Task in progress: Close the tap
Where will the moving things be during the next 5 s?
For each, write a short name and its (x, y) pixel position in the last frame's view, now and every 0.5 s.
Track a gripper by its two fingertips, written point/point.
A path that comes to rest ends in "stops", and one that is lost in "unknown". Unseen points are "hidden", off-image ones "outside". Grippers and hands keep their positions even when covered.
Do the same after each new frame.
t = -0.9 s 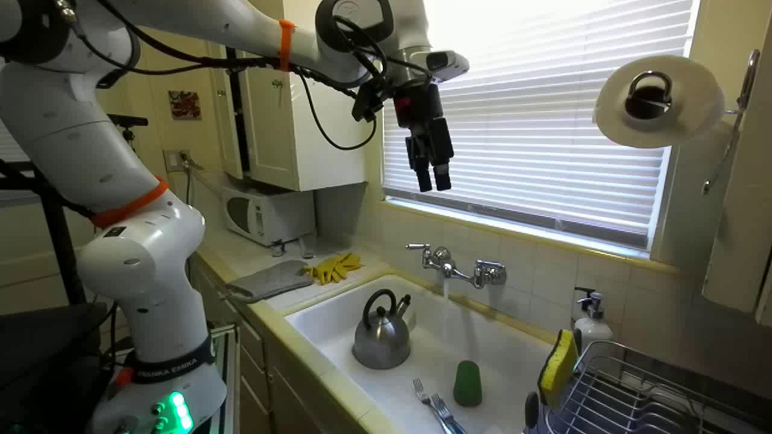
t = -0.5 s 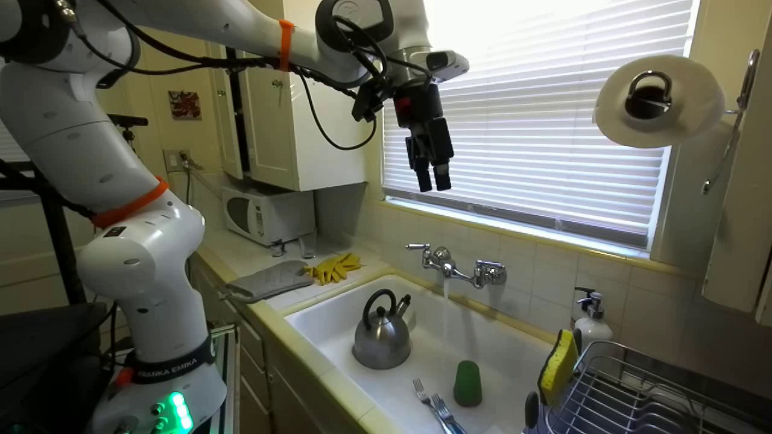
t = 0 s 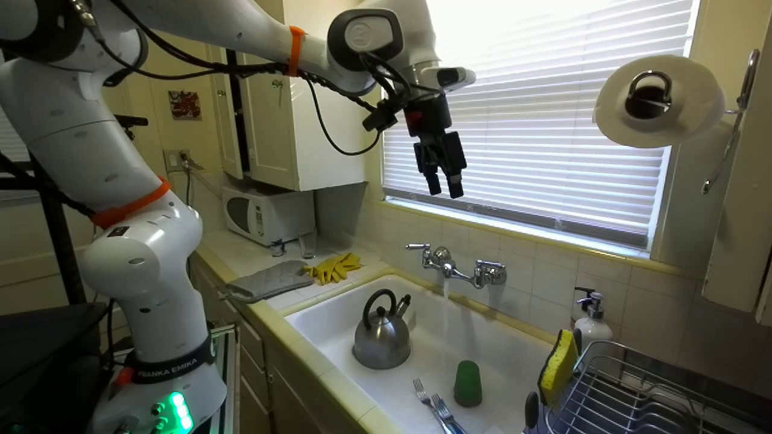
gripper: (458, 197)/(437, 195) (472, 231)/(446, 221) (456, 238)/(429, 230) (428, 239)/(417, 238) (425, 240)/(419, 239) (420, 246)/(420, 246) (425, 248)/(425, 248) (424, 248)/(423, 248) (416, 245)/(416, 245) (413, 242)/(412, 242) (414, 249)/(414, 249)

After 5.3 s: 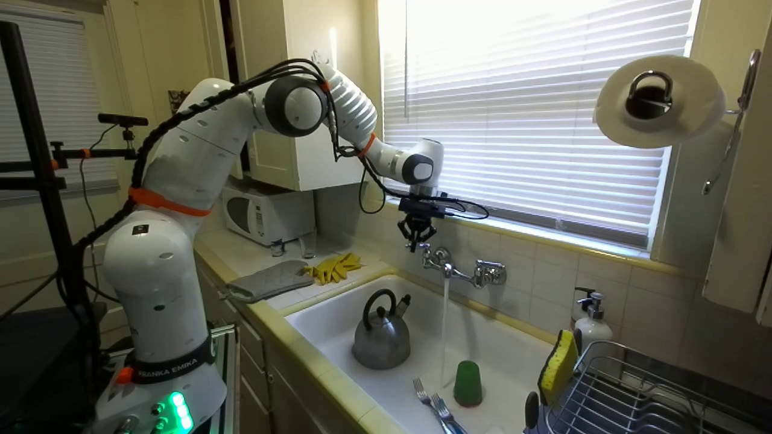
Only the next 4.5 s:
gripper: (413, 252)/(413, 252) (416, 251)/(416, 251) (416, 249)/(416, 249) (416, 248)/(415, 248) (416, 248)/(415, 248) (416, 248)/(416, 248) (417, 247)/(416, 247) (416, 247)/(416, 247) (393, 220)/(393, 220) (358, 192)/(345, 186)

